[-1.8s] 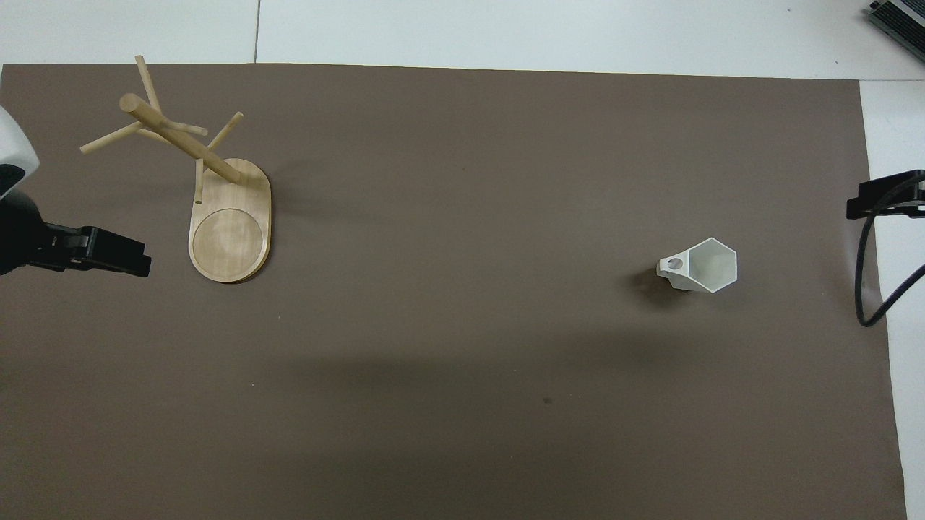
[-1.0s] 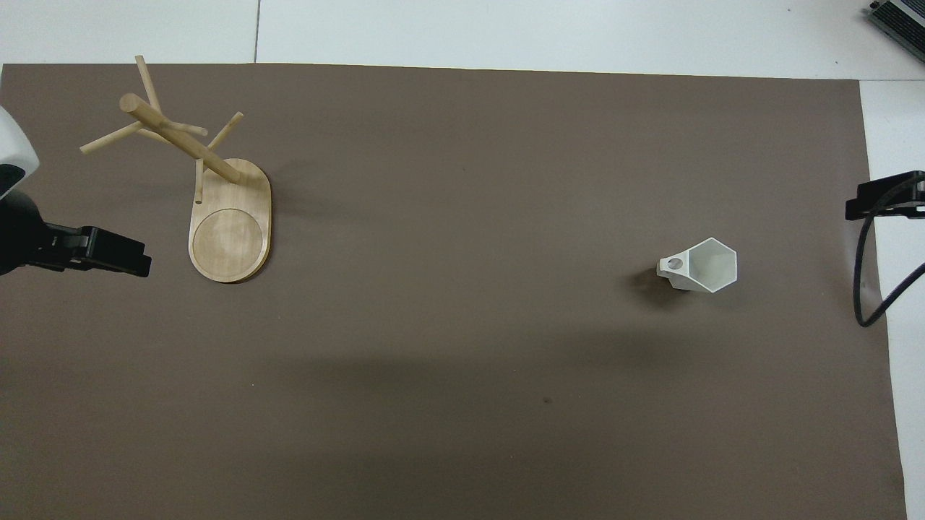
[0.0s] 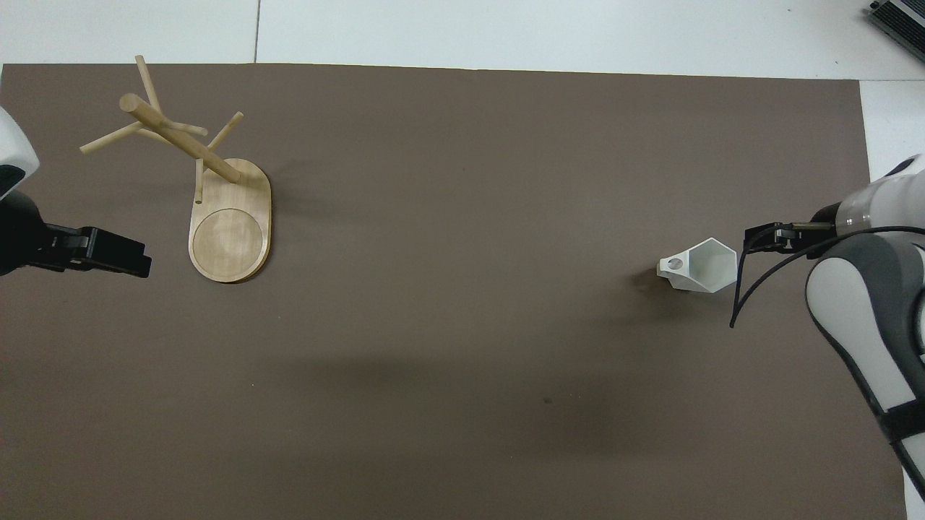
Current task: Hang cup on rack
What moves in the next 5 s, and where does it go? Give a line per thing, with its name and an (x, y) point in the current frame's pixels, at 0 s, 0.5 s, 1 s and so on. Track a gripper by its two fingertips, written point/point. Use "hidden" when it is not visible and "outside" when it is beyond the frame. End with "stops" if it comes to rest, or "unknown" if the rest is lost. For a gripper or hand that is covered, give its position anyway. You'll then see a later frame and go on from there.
white hexagonal cup: (701, 267) (701, 267) (701, 267) (702, 264) (704, 263) (712, 258) (712, 238) (658, 214) (496, 212) (402, 199) (313, 219)
robot's left gripper: (141, 266)/(61, 262) (141, 266)/(61, 262) (141, 266)/(61, 262) (141, 266)/(61, 262) (141, 266)/(61, 262) (141, 266)/(61, 262) (141, 266)/(61, 262) (141, 266)/(61, 262) (141, 266)/(61, 262) (141, 266)/(61, 262) (159, 250)/(83, 268)
robot's right gripper: (809, 251)/(749, 246) (774, 253)/(720, 249) (760, 261)/(708, 257) (743, 262)/(716, 260) (732, 261)/(724, 260) (740, 257)/(736, 256) (755, 222)/(751, 222) (673, 210)/(669, 210) (510, 215)/(505, 214) (391, 208)/(387, 207) (350, 223)/(346, 222)

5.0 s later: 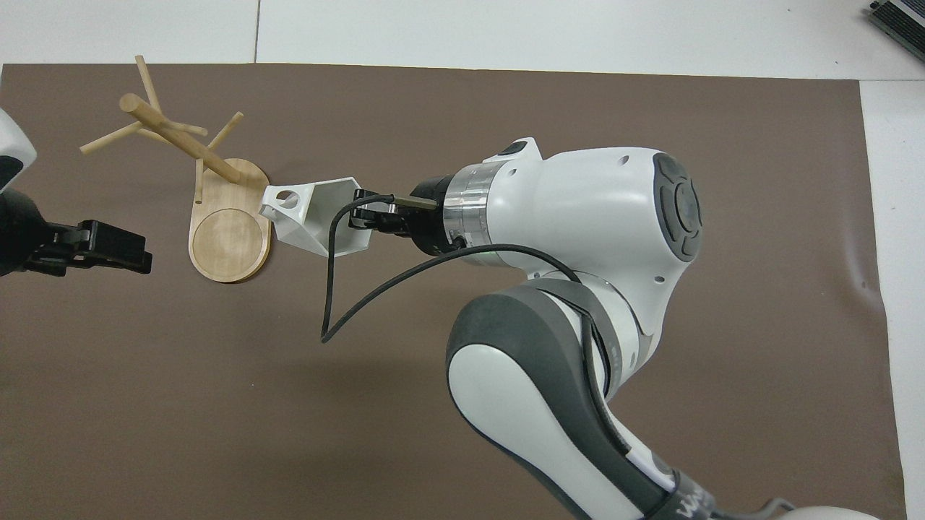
white hexagonal cup: (317, 217) (271, 241) (270, 252) (280, 242) (277, 233) (275, 231) (274, 230) (274, 229) (276, 228) (268, 224) (256, 219)
robot's left gripper: (157, 254)/(79, 268) (177, 200)/(125, 259) (191, 162)/(168, 237) (202, 163)/(194, 236) (230, 192)/(220, 263) (244, 198)/(233, 271) (247, 203)/(234, 277) (266, 203)/(257, 276) (265, 210)/(260, 264) (263, 209)/(258, 264) (239, 201)/(236, 257)
robot's right gripper: (352, 222)/(348, 221) (315, 239)/(310, 238) (312, 253)/(307, 253) (320, 244)/(315, 244) (325, 233)/(320, 232) (319, 232)/(314, 230) (318, 231)/(313, 230) (320, 229)/(316, 228) (319, 229)/(314, 228) (317, 229)/(313, 228) (334, 220)/(312, 213)

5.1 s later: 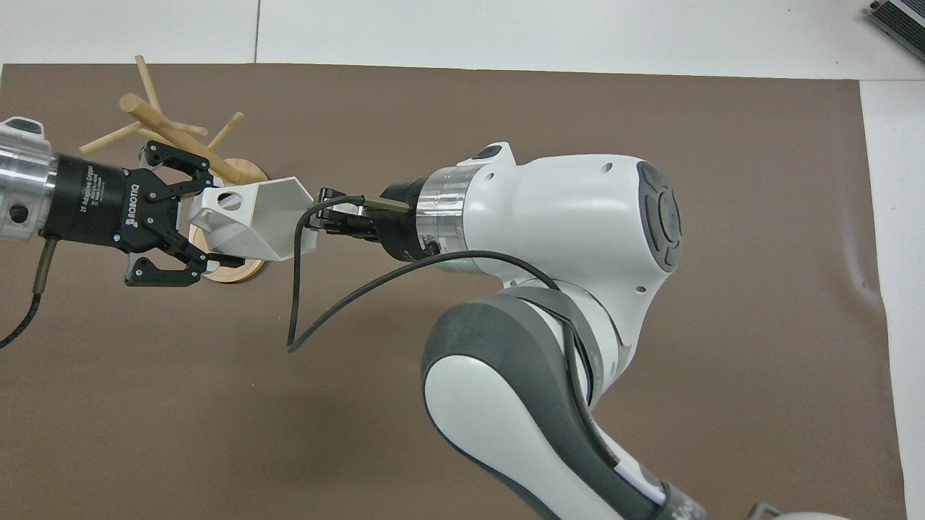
white hexagonal cup: (256, 218) (243, 194) (224, 152) (235, 150) (238, 148) (234, 147) (237, 147) (237, 148) (229, 146) (220, 145) (214, 144)
robot's left gripper: (233, 198)/(231, 253) (217, 175)/(223, 228) (197, 157)/(218, 201) (208, 154)/(237, 189) (209, 164)/(240, 193) (207, 167)/(241, 190) (214, 168)/(248, 189) (216, 171)/(250, 188) (206, 169)/(241, 182) (200, 169)/(235, 181) (184, 173)/(229, 193)
robot's right gripper: (343, 218)/(312, 208) (378, 209)/(313, 186) (486, 221)/(430, 194) (679, 223)/(625, 193) (856, 218)/(779, 202) (898, 243)/(816, 226) (904, 255)/(822, 238) (884, 261)/(805, 244) (867, 265)/(791, 248) (868, 269)/(792, 252) (887, 270)/(807, 254)

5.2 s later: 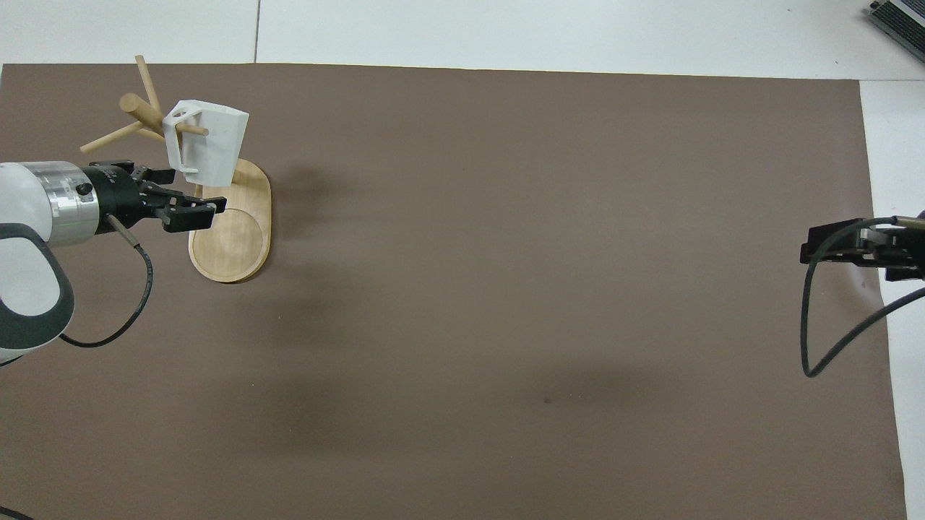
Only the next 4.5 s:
robot's left gripper: (173, 175)/(220, 200) (152, 168)/(192, 221) (166, 177)/(174, 249) (172, 177)/(145, 246) (171, 205)/(108, 246) (144, 230)/(64, 238) (128, 236)/(44, 228) (128, 240)/(45, 227) (136, 244)/(52, 229) (137, 244)/(53, 229)

